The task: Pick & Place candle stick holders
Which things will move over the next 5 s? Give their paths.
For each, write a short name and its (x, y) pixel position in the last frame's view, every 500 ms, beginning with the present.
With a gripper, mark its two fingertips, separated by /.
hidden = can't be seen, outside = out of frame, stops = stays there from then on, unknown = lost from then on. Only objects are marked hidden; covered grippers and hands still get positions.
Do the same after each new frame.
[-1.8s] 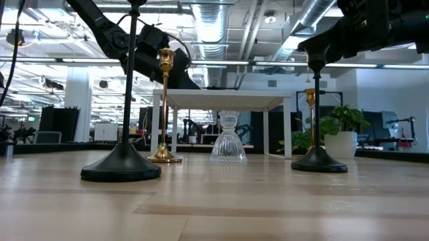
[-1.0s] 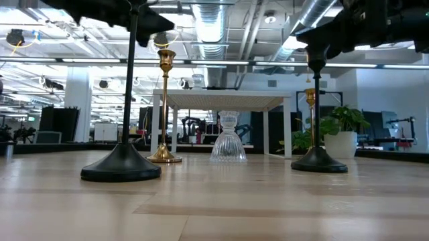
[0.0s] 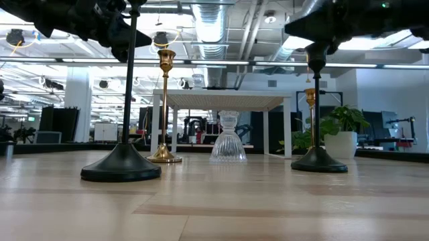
clear glass candle holder: (229, 137) (229, 137) (229, 137) (229, 137) (229, 137) (229, 137) (230, 136) (233, 135) (231, 87) (222, 47) (230, 67)
robot's right gripper: (285, 29)/(285, 29) (259, 15)/(259, 15) (269, 12)/(269, 12) (238, 39)/(238, 39) (233, 89)/(233, 89) (236, 106)/(230, 103) (235, 121)/(231, 120) (235, 119)/(235, 118) (234, 67)/(233, 67) (229, 31)/(229, 31) (236, 51)/(236, 50)

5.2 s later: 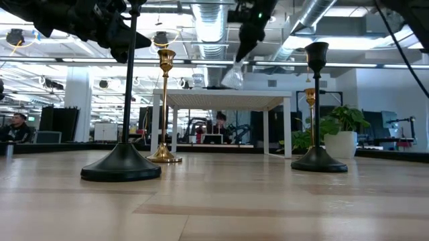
clear glass candle holder: (234, 75) (237, 87) stops
robot's right gripper: (237, 61)/(237, 61) (238, 77)/(238, 77) (238, 78)/(238, 78) (239, 78)/(239, 78) (239, 78)/(239, 78) (239, 78)/(239, 77) (236, 76)/(237, 76) (236, 74)/(237, 74) (234, 46)/(234, 45) (262, 18)/(262, 18) outside

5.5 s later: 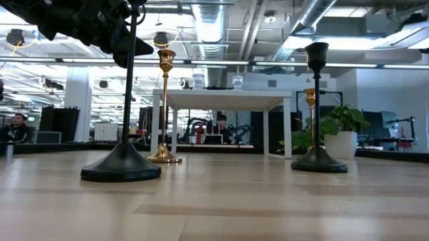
robot's left gripper: (152, 51)/(152, 51) (152, 51)/(152, 51) (149, 58)/(149, 58) (129, 79)/(129, 79) (125, 88)/(125, 88) (134, 91)/(134, 90) (147, 99)/(147, 99) (149, 105)/(149, 105) (153, 122)/(150, 121) (170, 131)/(163, 128) (171, 131)/(164, 128)
robot's right gripper: outside outside (320, 27)/(320, 27) (314, 33)/(314, 33) (314, 40)/(314, 40) (314, 44)/(314, 44) (314, 44)/(314, 44) (314, 46)/(314, 46) (315, 48)/(315, 48) stops

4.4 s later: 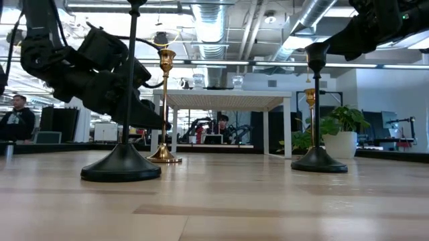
tall gold candlestick: (164, 106) (164, 106) (165, 106) (166, 105) (156, 80) (170, 42) (190, 32) (201, 43) (200, 61) (200, 64) (204, 66)
robot's left gripper: (170, 128)/(163, 125) (171, 131)/(164, 128) (169, 130)/(167, 129) (170, 125)/(170, 124) (160, 98)/(160, 98) (174, 53)/(174, 52) (197, 30)/(197, 30) (204, 58)/(205, 58) (203, 73)/(203, 73) (202, 77)/(202, 77) (205, 83)/(206, 83)

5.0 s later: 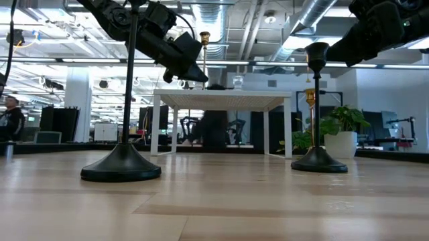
short gold candlestick: (312, 125) (312, 125) (312, 125) (312, 125) (312, 125) (312, 125) (312, 125) (312, 125) (312, 125) (312, 123) (307, 96)
robot's left gripper: (205, 83)/(206, 83) (205, 84)/(206, 83) (204, 82)/(209, 79) (191, 65)/(196, 61) (163, 57)/(164, 52) (149, 62)/(149, 62) stops
robot's right gripper: (316, 57)/(316, 57) (316, 57)/(316, 57) (316, 57)/(316, 57) (316, 57)/(316, 57) (317, 54)/(317, 54) (339, 86)/(339, 86) (337, 96)/(338, 97) (320, 107)/(326, 107) (307, 125)/(317, 122) (303, 123)/(304, 122) (306, 107)/(306, 107)

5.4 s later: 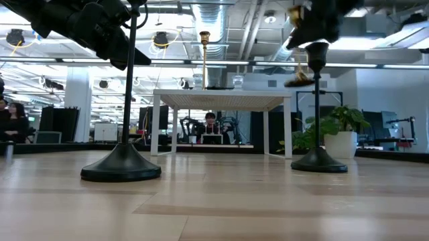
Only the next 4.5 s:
short gold candlestick: (299, 47) (257, 46) (236, 56) (234, 65) (233, 72) stops
robot's right gripper: (287, 48)/(287, 48) (241, 35)/(241, 35) (226, 58)/(226, 58) (226, 60)/(226, 60) (226, 72)/(226, 72) (226, 74)/(227, 74) (234, 68)/(237, 73) (277, 30)/(277, 38) (322, 30)/(320, 35) (335, 82)/(332, 87)

